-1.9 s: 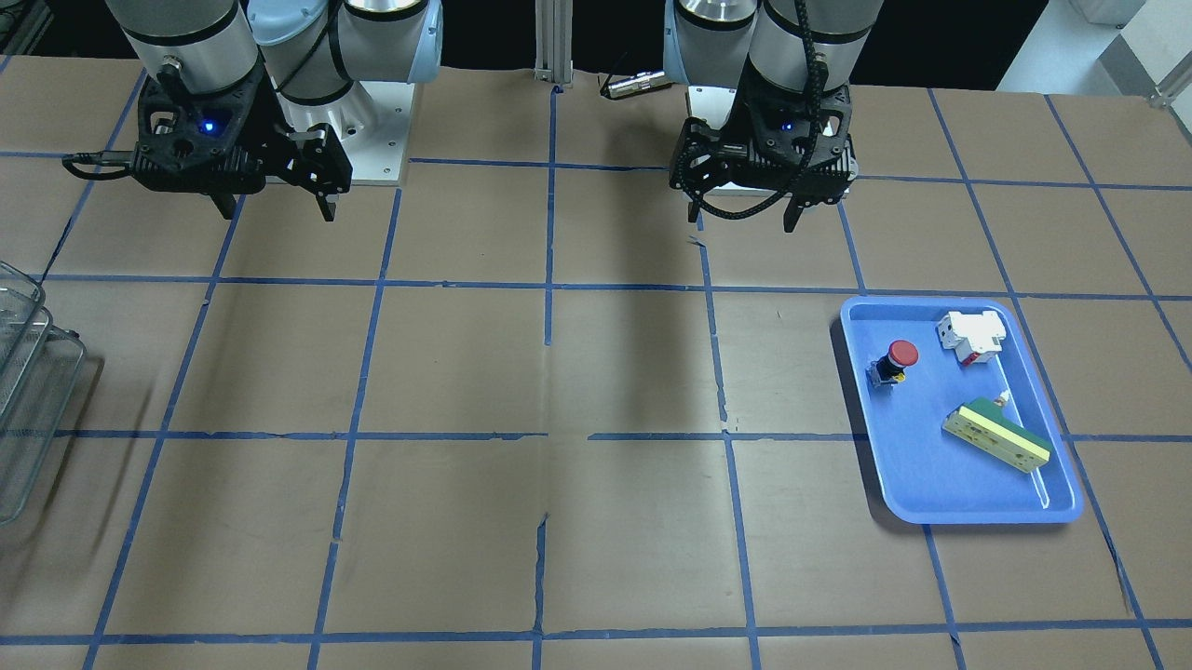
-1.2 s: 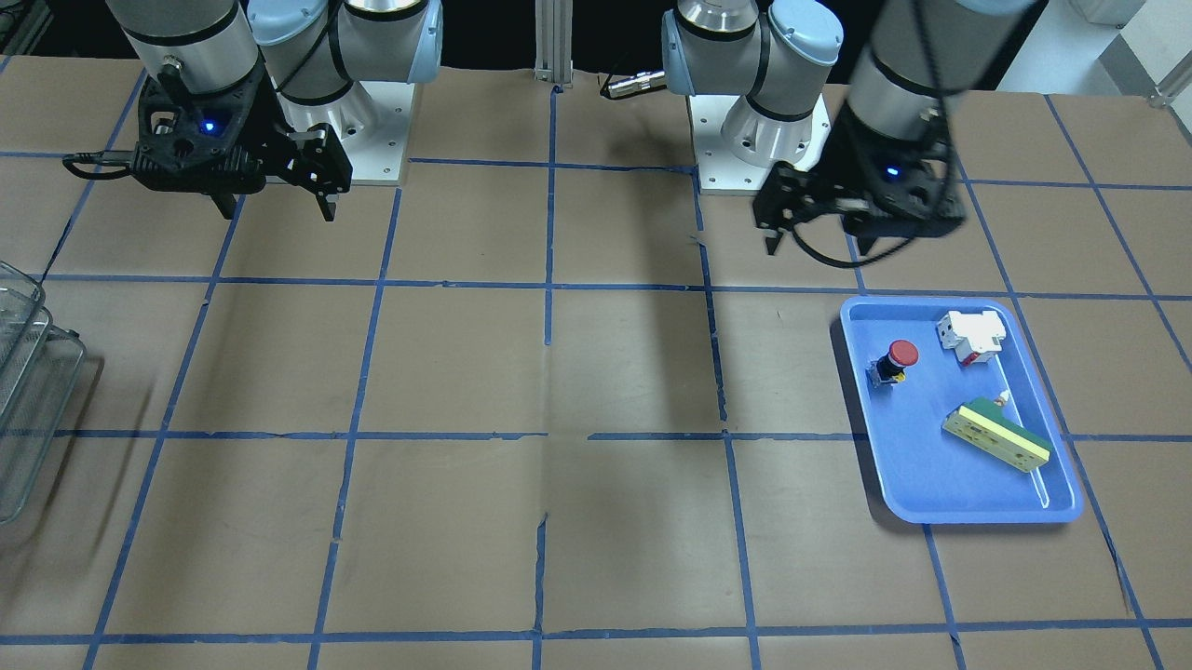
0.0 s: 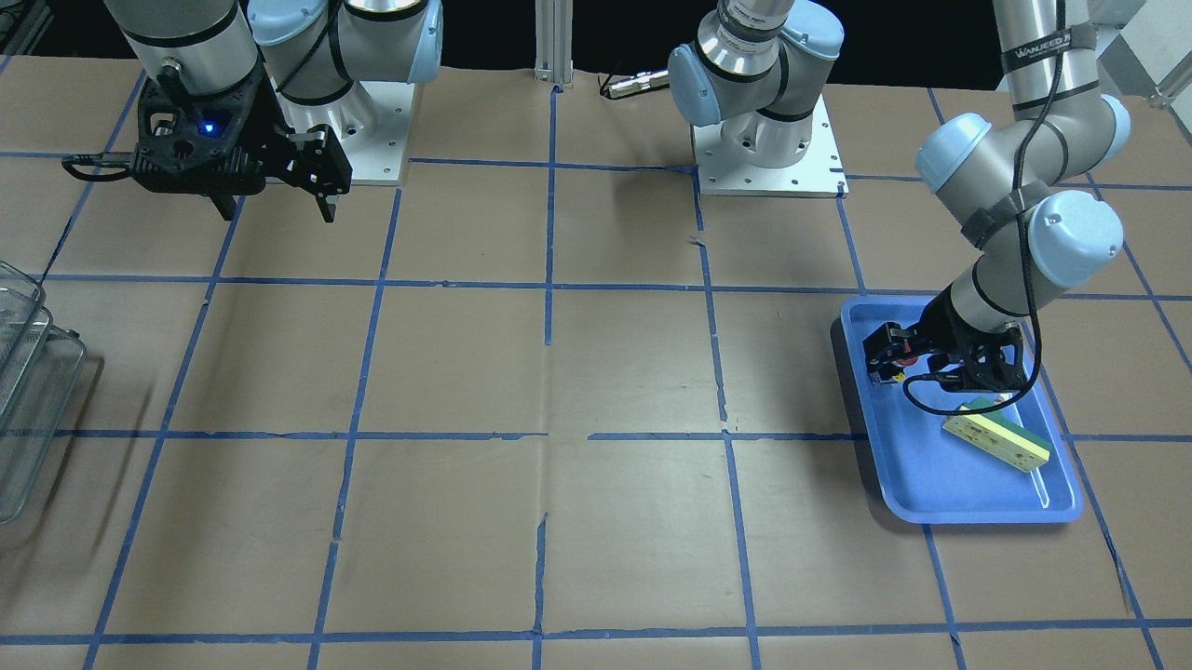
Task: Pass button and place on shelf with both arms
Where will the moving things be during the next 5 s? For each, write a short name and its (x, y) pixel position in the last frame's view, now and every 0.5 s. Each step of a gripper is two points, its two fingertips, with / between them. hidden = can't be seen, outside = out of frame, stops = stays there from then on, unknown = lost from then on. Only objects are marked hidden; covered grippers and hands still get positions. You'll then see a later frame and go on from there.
red-capped push button: (894, 363) (875, 368) (855, 373) (771, 350) (623, 298) (476, 247) (443, 205) (435, 197) (429, 193) (424, 189) (417, 180)
robot's left gripper: (927, 366)/(870, 367) (907, 362)/(867, 362) (904, 366)/(880, 365) (773, 380)/(751, 371) (587, 329)/(569, 310) (475, 253)/(457, 224) (448, 218)/(430, 186) (447, 223)/(429, 193) (446, 226)/(427, 197) (431, 205)/(412, 175) (422, 194)/(402, 163)
robot's right gripper: (329, 216)/(238, 214) (328, 218)/(236, 216) (333, 204)/(240, 221) (345, 193)/(262, 234) (346, 192)/(281, 254) (331, 200)/(275, 270) (342, 184)/(294, 256) (350, 148)/(301, 216) (370, 148)/(337, 211) (403, 159)/(375, 224) (413, 162)/(383, 228)

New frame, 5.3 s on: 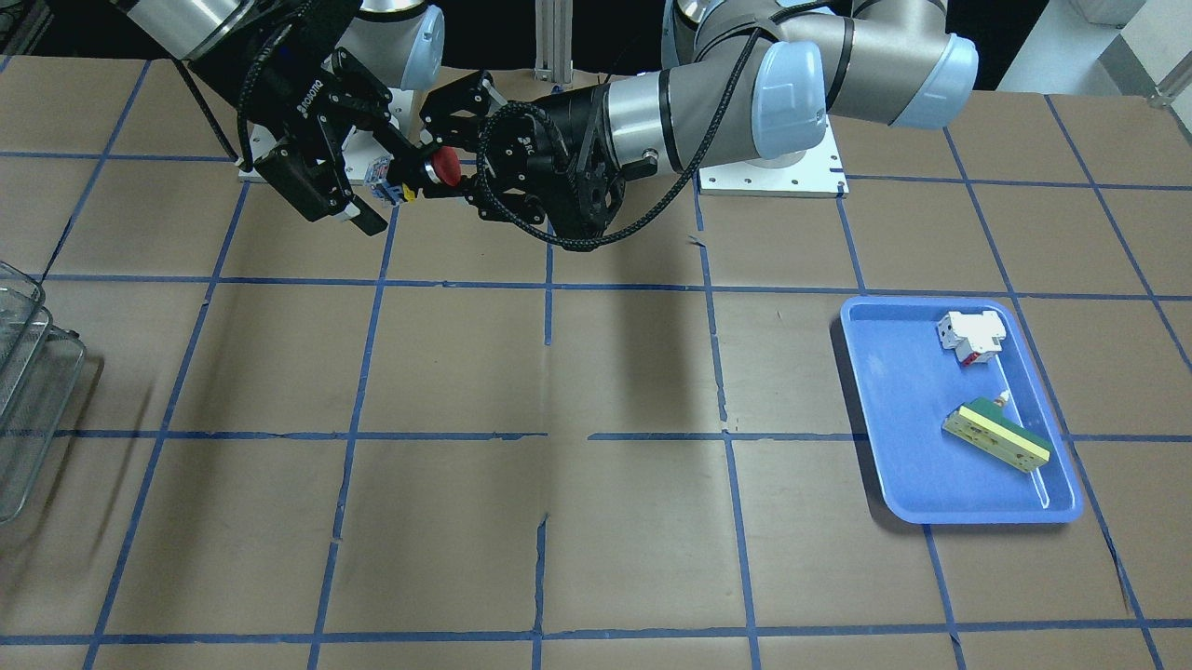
red-capped push button: (414, 175) (409, 173) (401, 173) (350, 209) (262, 247) (118, 289) hidden hidden hidden hidden hidden
robot's left gripper: (418, 186)/(398, 155) (416, 183)/(396, 152) (421, 184)/(393, 141) (463, 215)/(406, 145) (614, 242)/(535, 213) (777, 237)/(690, 229) (819, 243)/(729, 235) (821, 242)/(730, 234) (822, 238)/(731, 230) stops
robot's right gripper: (416, 163)/(388, 227) (415, 183)/(400, 217) (406, 189)/(393, 219) (391, 200)/(377, 230) (265, 264)/(236, 293) (148, 286)/(109, 298) (57, 294)/(22, 289) outside outside outside (12, 277)/outside

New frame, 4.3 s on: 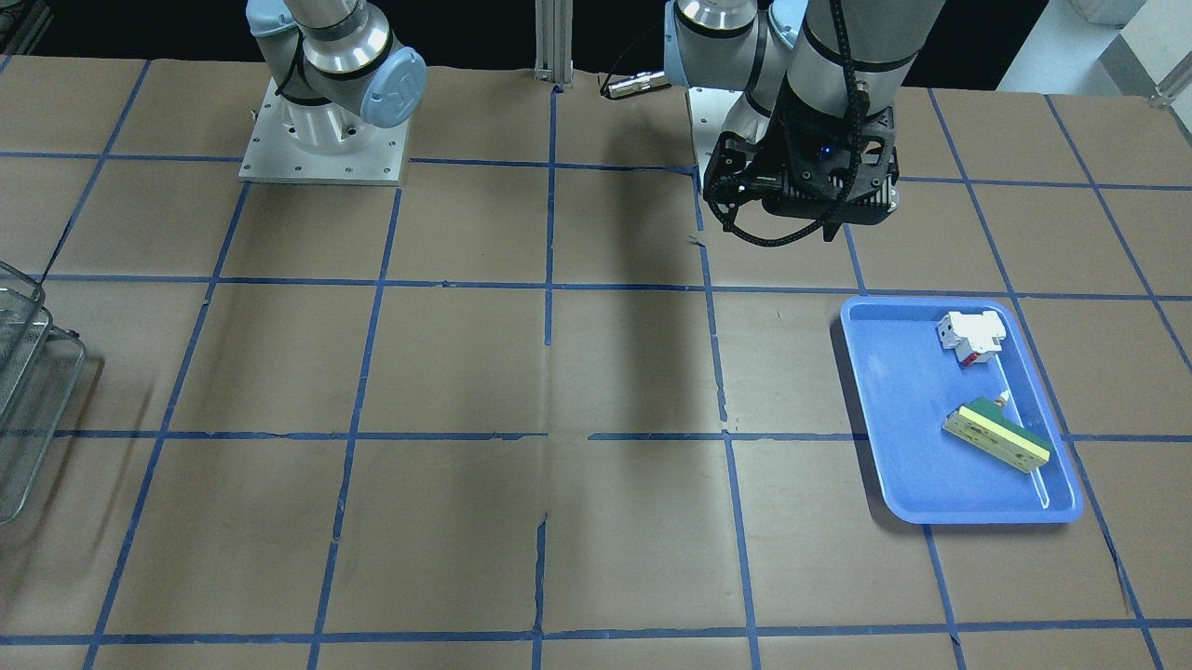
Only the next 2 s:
robot's right gripper: outside outside (97, 240)/(23, 216) (276, 199)/(192, 180) (335, 184)/(248, 172)

